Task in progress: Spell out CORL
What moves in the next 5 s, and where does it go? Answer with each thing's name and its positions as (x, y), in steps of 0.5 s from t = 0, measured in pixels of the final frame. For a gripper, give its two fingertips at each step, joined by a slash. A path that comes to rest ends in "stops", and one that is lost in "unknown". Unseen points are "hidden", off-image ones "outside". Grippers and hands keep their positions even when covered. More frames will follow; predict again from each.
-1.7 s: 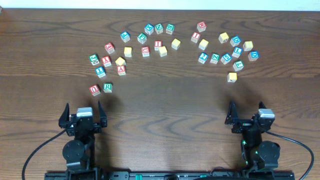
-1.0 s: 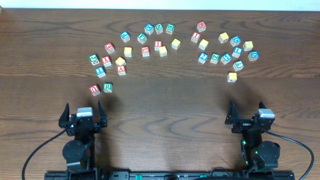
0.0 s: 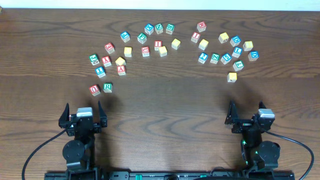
robot's left gripper: (70, 104)/(98, 102) (69, 104)/(98, 103) (70, 104)/(98, 102) (71, 106)/(97, 100) (75, 94)/(101, 90) (82, 71)/(107, 68) (107, 55)/(131, 58) (110, 56)/(134, 60) (110, 60)/(134, 63) (110, 56)/(134, 59) (92, 56)/(118, 57)
robot's right gripper: (232, 101)/(258, 102) (232, 101)/(258, 102) (232, 101)/(258, 102) (232, 101)/(258, 102) (232, 101)/(258, 102) (232, 101)/(258, 102) (233, 101)/(259, 101) (223, 101)/(248, 95) (213, 71)/(236, 63) (207, 35)/(229, 32) (193, 40)/(214, 37)

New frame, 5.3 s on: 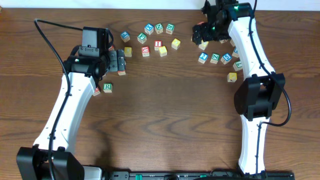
robot's left gripper: (93, 58)/(119, 58) (93, 58)/(119, 58) (93, 58)/(119, 58) (93, 58)/(119, 58) (93, 58)/(119, 58) (93, 58)/(119, 58) (93, 58)/(119, 58) (93, 58)/(119, 58) (90, 59)/(116, 58) (75, 66)/(100, 58) (75, 66)/(99, 57)
robot's right gripper: (194, 39)/(215, 36) (199, 33)/(217, 36) (199, 39)/(210, 43) (200, 41)/(210, 44) (201, 43)/(208, 45) (203, 44)/(208, 45) (204, 44)/(208, 44) (192, 42)/(196, 42) (163, 69)/(167, 68) (149, 79)/(154, 78) (147, 78)/(152, 79)

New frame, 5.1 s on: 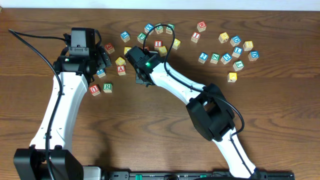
robot's right gripper: (147, 78)/(152, 79) (144, 79)/(154, 80) (147, 81)/(154, 81) (147, 83)/(154, 83) (146, 84)/(152, 83) (146, 86)/(151, 86) (144, 86)/(151, 85) (142, 84)/(150, 84) (142, 85)/(154, 85) (151, 56)/(177, 56) (174, 48)/(199, 47)

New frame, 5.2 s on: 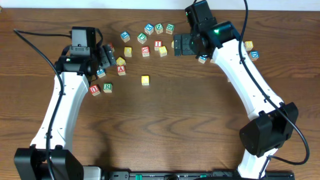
robot's left gripper: (83, 62)/(108, 54) (110, 37)/(132, 36) (120, 45)/(138, 46) (123, 51)/(137, 51) (125, 52)/(134, 53) (126, 52)/(131, 52) (127, 47)/(133, 48) (153, 73)/(159, 74) (156, 80)/(161, 80) (153, 84)/(158, 84) (152, 82)/(158, 81)
robot's right gripper: (177, 47)/(203, 47) (186, 47)/(211, 48) (187, 49)/(212, 49) (188, 50)/(213, 50) (188, 50)/(213, 50) (189, 50)/(214, 49) (197, 41)/(222, 43) (219, 35)/(243, 42) (219, 37)/(243, 44) stops

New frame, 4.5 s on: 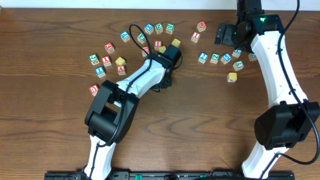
robot's left gripper: (153, 84)/(158, 84) (152, 82)/(158, 81) (152, 80)/(159, 80) (152, 74)/(164, 75) (126, 60)/(151, 59) (105, 60)/(131, 57) (101, 60)/(126, 57) (99, 59)/(125, 56) (90, 60)/(116, 55) (91, 60)/(117, 55) (92, 55)/(118, 50)
robot's right gripper: (219, 39)/(244, 45) (219, 39)/(244, 45) (219, 39)/(244, 45) (219, 40)/(244, 46) (219, 40)/(244, 46) (217, 43)/(242, 49) (208, 45)/(233, 49) (202, 46)/(226, 50) (201, 49)/(226, 53) (202, 46)/(225, 51) (201, 45)/(225, 50)

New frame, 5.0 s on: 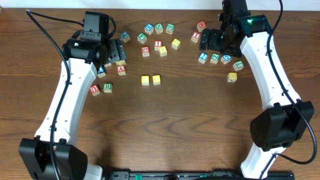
green R block: (107, 88) (107, 88) (107, 88) (107, 88) (107, 88) (108, 88) (108, 88) (111, 84) (115, 78) (118, 74) hidden
robot's left gripper: (92, 55)/(118, 50) (91, 55)/(116, 51) (95, 68)/(118, 65) (100, 76)/(118, 72) (102, 84)/(117, 82) (101, 84)/(116, 83) (103, 88)/(117, 87) (107, 88)/(113, 87) (106, 87)/(112, 87) (125, 69)/(131, 69) (163, 73)/(169, 74)
robot's right gripper: (201, 45)/(225, 50) (200, 46)/(224, 51) (199, 47)/(223, 52) (199, 46)/(223, 51) (200, 47)/(224, 52) (200, 47)/(224, 52) (200, 47)/(224, 52) (200, 47)/(224, 52) (203, 47)/(228, 51) (215, 44)/(240, 49) (228, 48)/(253, 54)

